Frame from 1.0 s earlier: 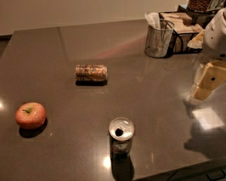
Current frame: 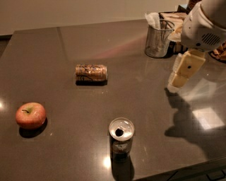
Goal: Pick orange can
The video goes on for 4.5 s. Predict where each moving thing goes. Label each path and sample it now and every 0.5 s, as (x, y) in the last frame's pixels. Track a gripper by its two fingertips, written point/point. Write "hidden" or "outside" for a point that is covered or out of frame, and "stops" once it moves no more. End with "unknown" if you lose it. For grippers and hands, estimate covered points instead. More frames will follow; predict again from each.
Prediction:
orange can: (91, 73) (91, 73) (91, 73) (91, 73) (91, 73) (91, 73) (91, 73) (91, 71) (90, 66) (91, 53)
robot gripper: (172, 90)/(176, 70) (154, 86)/(157, 66) (137, 83)/(139, 64) (121, 83)/(123, 65) (106, 86)/(108, 67) (101, 85)/(102, 67) (95, 85)/(97, 67) (95, 79)/(96, 68) (95, 73)/(97, 63) (97, 61)/(98, 51)

